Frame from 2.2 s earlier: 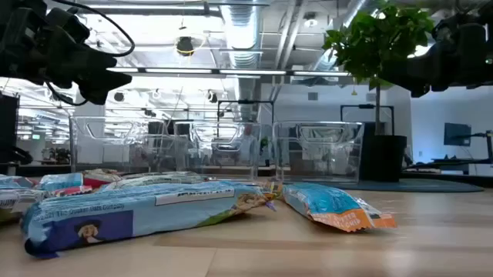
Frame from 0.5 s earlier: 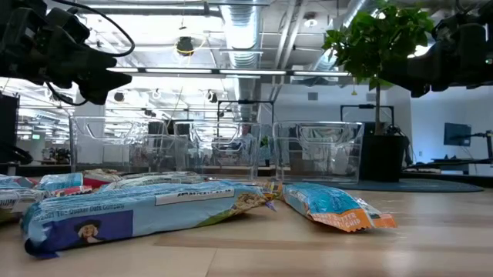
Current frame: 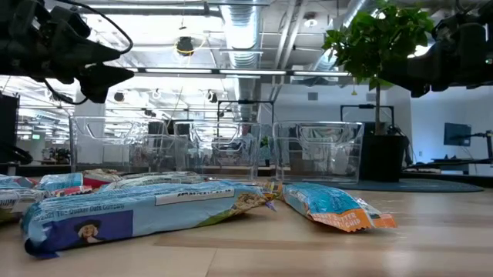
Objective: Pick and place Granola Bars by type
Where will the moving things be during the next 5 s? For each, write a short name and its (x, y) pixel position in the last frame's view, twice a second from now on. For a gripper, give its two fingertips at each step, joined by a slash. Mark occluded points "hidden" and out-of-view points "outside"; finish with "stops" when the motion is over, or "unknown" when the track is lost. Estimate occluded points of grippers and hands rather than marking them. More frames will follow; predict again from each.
robot's left gripper: (132, 75)/(119, 58) (135, 83)/(128, 65) (133, 46)/(119, 28) outside outside (110, 9)/(71, 5) (115, 51)/(79, 52) (114, 60)/(77, 60) (115, 57)/(79, 58) (115, 58)/(79, 53) (113, 65)/(77, 60)
robot's right gripper: (381, 71)/(377, 76) (380, 65)/(376, 73) (407, 3)/(395, 15) (386, 3)/(375, 12) outside (245, 49)/(245, 52) (256, 67)/(257, 75) (243, 100)/(242, 102) (228, 111)/(224, 115) (236, 145)/(226, 144) (232, 191)/(224, 184)

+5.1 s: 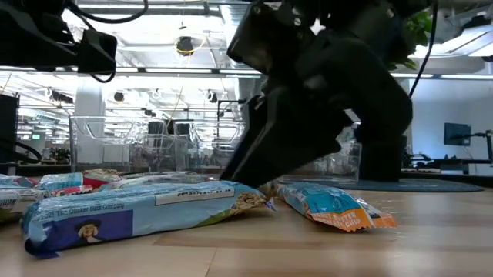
green and orange granola bar: (220, 188) (193, 159) (192, 122) (195, 87) (222, 84) (230, 110) (230, 168) (230, 175) stops
light blue and orange granola bar: (150, 183) (152, 185) (157, 184) stops
robot's left gripper: (114, 65)/(77, 60) (116, 57)/(80, 52) (116, 57)/(80, 52) (129, 64)/(104, 61) (132, 65)/(109, 64) (132, 66)/(109, 64) (132, 66)/(109, 64) (120, 83)/(94, 72) (88, 83)/(35, 66) (36, 152)/outside outside
robot's right gripper: (231, 193)/(223, 186) (233, 200)/(229, 196) (232, 196)/(230, 194) (217, 102)/(218, 102) (227, 104)/(231, 105) (229, 110)/(232, 111) (224, 104)/(232, 106) (221, 83)/(225, 82) (265, 32)/(264, 33) (275, 28)/(272, 27) (274, 27)/(272, 27)

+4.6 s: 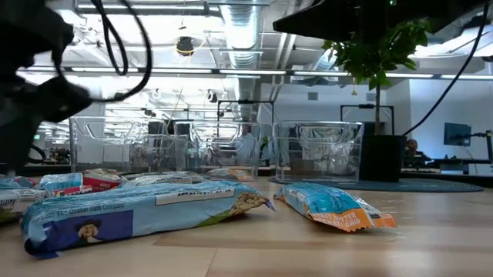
robot's left gripper: (6, 171)/outside outside outside outside outside outside outside outside outside outside outside

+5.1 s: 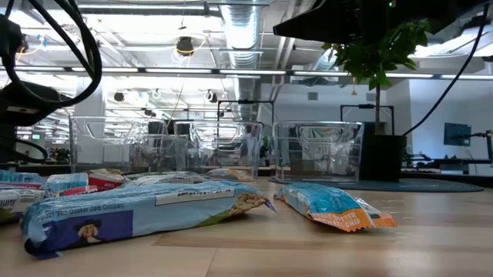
blue and purple granola bar: hidden hidden (119, 74) (137, 98) (152, 123) (144, 147) (137, 170) stops
robot's left gripper: outside (47, 105)/(30, 107) (134, 73)/(135, 78) (134, 107)/(137, 111) (158, 122)/(160, 126) (155, 123)/(158, 129) (149, 114)/(150, 123) (149, 73)/(140, 70) (134, 79)/(109, 76) (106, 107)/(78, 114) (55, 64)/(16, 64)
robot's right gripper: (275, 31)/(273, 31) (275, 30)/(273, 31) (275, 30)/(273, 31) (275, 31)/(273, 31) (277, 38)/(274, 37) (277, 37)/(274, 37) (277, 37)/(274, 37) (276, 37)/(274, 37) (274, 47)/(272, 49) (257, 69)/(253, 74) (228, 89)/(236, 97)

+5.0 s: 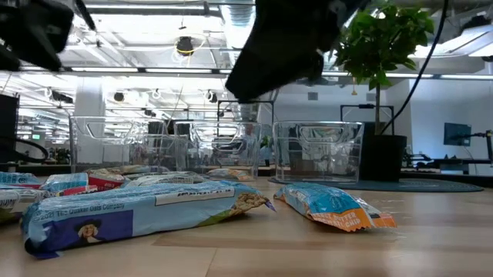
light blue and red Quaker granola bar: (100, 179) (100, 179) (100, 179) (100, 179) (100, 179) (100, 179) (100, 179) (100, 179) (87, 178) (86, 179) (85, 175)
teal and red granola bar: (68, 183) (68, 183) (68, 183) (68, 183) (68, 183) (68, 183) (68, 183) (68, 183) (46, 183) stops
light blue and orange granola bar: (160, 184) (160, 184) (160, 184) (160, 184) (160, 184) (160, 184) (160, 184) (160, 184) (169, 185) stops
robot's left gripper: (55, 64)/(16, 64) outside outside outside outside outside outside outside stops
robot's right gripper: (228, 89)/(236, 97) (197, 80)/(210, 93) (251, 99)/(266, 110) (140, 43)/(153, 57) (94, 132)/(110, 138) (98, 150)/(115, 152) (96, 159)/(126, 161) (95, 169)/(124, 169) (85, 198)/(115, 195) (96, 194)/(113, 191) (99, 186)/(115, 182)

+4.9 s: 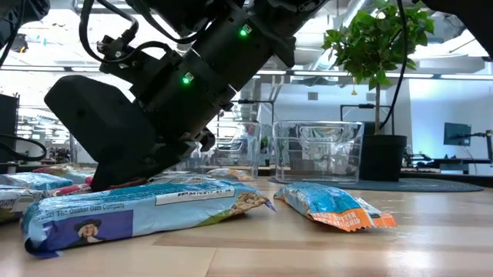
light blue and red Quaker granola bar: (86, 178) (79, 164) (62, 85) (135, 129) (177, 171) (174, 174) (153, 178) (149, 178) (146, 178) stops
light blue and orange granola bar: (173, 185) (168, 178) (143, 146) (193, 157) (253, 165) (246, 169) (242, 169) (239, 171) (237, 172) (232, 172) (227, 172)
robot's right gripper: (98, 188)/(115, 184) (89, 172)/(107, 169) (63, 85)/(85, 93) (135, 127)/(155, 133) (216, 171)/(229, 168) (200, 179)/(220, 178) (156, 163)/(189, 165) (144, 159)/(177, 163) (141, 182)/(175, 183) (153, 186)/(174, 185) (144, 178)/(160, 179)

